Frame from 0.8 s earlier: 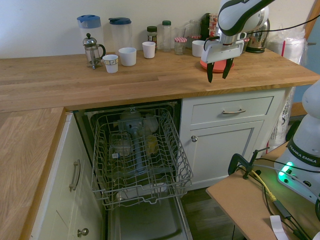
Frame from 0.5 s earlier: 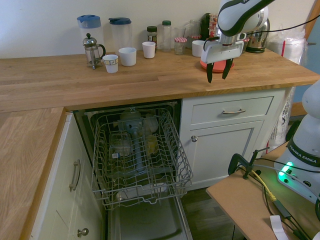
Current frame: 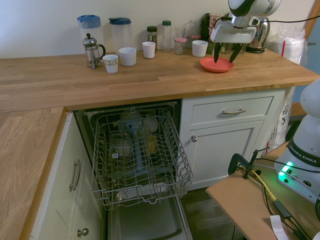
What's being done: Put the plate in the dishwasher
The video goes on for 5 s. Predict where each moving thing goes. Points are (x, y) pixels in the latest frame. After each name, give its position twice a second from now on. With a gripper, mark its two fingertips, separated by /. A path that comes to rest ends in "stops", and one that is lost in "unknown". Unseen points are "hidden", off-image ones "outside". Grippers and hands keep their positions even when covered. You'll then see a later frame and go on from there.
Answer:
red plate: (217, 64) (217, 64) (217, 64) (217, 64) (217, 64) (216, 64) (214, 64) (208, 42) (193, 25) (160, 45) (150, 62)
robot gripper: (215, 63)/(230, 63) (221, 60)/(235, 62) (224, 59)/(237, 63) (223, 61)/(236, 66) (223, 63)/(233, 66) (225, 64)/(231, 65) (227, 64)/(229, 64) (222, 40)/(224, 39) (208, 18)/(209, 17) (173, 30)/(174, 28) (158, 43)/(160, 41)

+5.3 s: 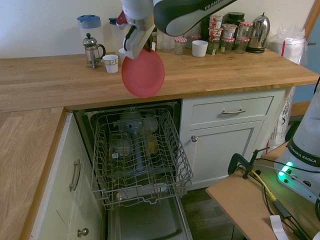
red plate: (143, 73) (128, 105) (126, 132) (129, 142) (127, 145) hidden hidden hidden hidden hidden hidden
robot gripper: (149, 52)/(150, 50) (126, 85)/(128, 83) (119, 117)/(121, 115) (123, 132)/(125, 130) (119, 141)/(120, 139) (115, 155)/(117, 153) (118, 165)/(119, 163) (120, 174)/(122, 172) (120, 174)/(121, 172) (120, 177)/(119, 168) (120, 181)/(118, 164)

